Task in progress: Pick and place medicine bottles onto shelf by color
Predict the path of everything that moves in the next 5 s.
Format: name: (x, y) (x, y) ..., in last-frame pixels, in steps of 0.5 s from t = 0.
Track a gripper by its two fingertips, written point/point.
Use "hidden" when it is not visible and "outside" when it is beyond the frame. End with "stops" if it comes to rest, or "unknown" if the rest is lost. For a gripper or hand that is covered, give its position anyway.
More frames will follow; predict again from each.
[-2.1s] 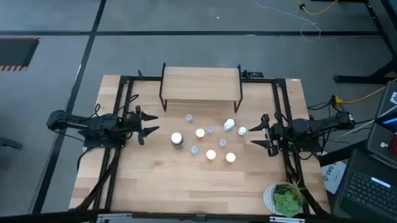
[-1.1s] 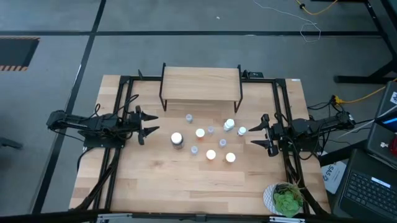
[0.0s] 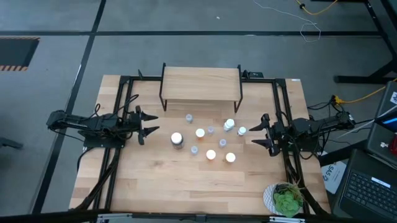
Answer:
small white medicine bottle: (241, 131) (241, 131) (241, 131) (241, 131) hidden hidden hidden hidden (227, 84) (230, 72) hidden
robot's right gripper: (252, 140)/(249, 130) (269, 136)/(262, 126) (250, 126)/(253, 118) (242, 128)/(248, 122) (240, 134)/(247, 129) (238, 134)/(245, 129) (239, 133)/(244, 129) (238, 128)/(241, 124) (227, 86)/(232, 81) (229, 76)/(233, 73) (231, 76)/(236, 71)

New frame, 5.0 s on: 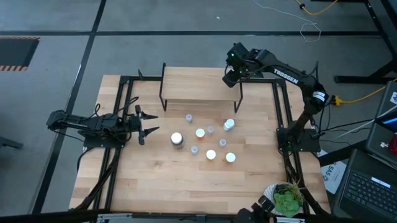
large green-labeled bottle: (177, 141) (177, 141) (177, 141) (177, 141) (177, 141) (177, 141) (177, 141) hidden hidden hidden (182, 93)
robot's left gripper: (159, 118)/(160, 127) (159, 118)/(160, 127) (158, 116)/(159, 124) (162, 116)/(163, 125) (170, 124)/(170, 134) (176, 125)/(177, 135) (178, 129)/(180, 141) (178, 131)/(180, 143) (178, 133)/(180, 143) (178, 131)/(180, 140) (178, 76)/(183, 84)
robot's right gripper: (231, 76)/(236, 71) (227, 66)/(234, 60) (238, 85)/(242, 77) (250, 102)/(255, 95) (238, 124)/(241, 118) (235, 129)/(238, 122) stops

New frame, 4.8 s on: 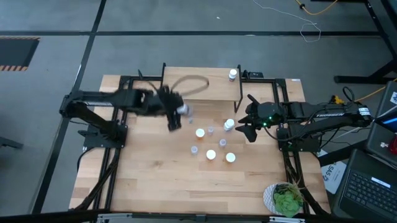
large green-labeled bottle: (185, 110) (177, 68) (176, 69) (172, 70) (171, 71) hidden (171, 71) stops
robot's left gripper: (181, 101)/(184, 110) (171, 60)/(176, 67) (171, 62)/(176, 68) (167, 60)/(174, 69) (174, 53)/(181, 63) (169, 97)/(170, 109) (155, 107)/(157, 120) (147, 110)/(150, 122) stops
robot's right gripper: (235, 129)/(238, 123) (235, 129)/(238, 123) (235, 129)/(238, 122) (235, 129)/(238, 122) (235, 129)/(238, 123) (232, 132)/(235, 125) (227, 124)/(233, 118) (229, 122)/(236, 117) (226, 126)/(233, 120) stops

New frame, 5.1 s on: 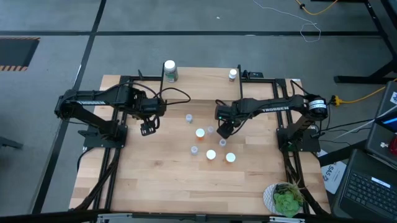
tall white medicine bottle: hidden (220, 112) (218, 93) (217, 76) stops
robot's left gripper: (150, 110)/(153, 122) (150, 110)/(153, 122) (153, 110)/(156, 122) (154, 110)/(156, 122) (154, 110)/(156, 122) (154, 110)/(156, 122) (154, 110)/(156, 122) (154, 110)/(157, 122) (155, 110)/(157, 122) (159, 110)/(161, 122) (159, 110)/(161, 122)
robot's right gripper: (227, 128)/(232, 124) (222, 119)/(225, 113) (229, 91)/(233, 86) (219, 76)/(223, 72) (219, 74)/(223, 69) (217, 73)/(223, 67) (225, 75)/(231, 69) (235, 115)/(237, 105) (232, 150)/(234, 141) (235, 160)/(234, 150) (232, 162)/(229, 152)

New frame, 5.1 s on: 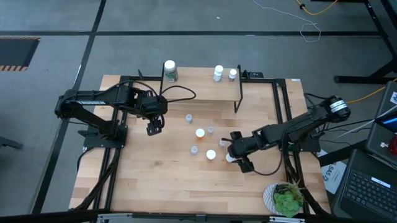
orange pill bottle with white cap: (230, 159) (230, 159) (230, 159) (230, 157) hidden hidden (228, 94) (230, 89) (229, 88) (229, 89) hidden
robot's right gripper: (232, 162)/(229, 152) (231, 163)/(228, 153) (230, 163)/(228, 154) (229, 161)/(228, 152) (231, 158)/(229, 149) (226, 129)/(225, 119) (227, 98)/(228, 90) (228, 91)/(230, 84) (226, 91)/(229, 81) (226, 97)/(227, 87) (225, 125)/(227, 115)

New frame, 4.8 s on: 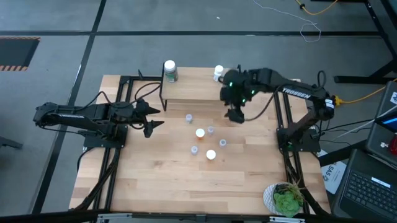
robot's right gripper: (225, 116)/(225, 106) (224, 135)/(226, 125) (222, 148)/(223, 137) (221, 148)/(223, 137) (222, 146)/(223, 140) (214, 135)/(215, 129) (208, 87)/(210, 82) (215, 90)/(218, 86) (217, 91)/(219, 86) (214, 90)/(217, 84) (209, 86)/(212, 80)

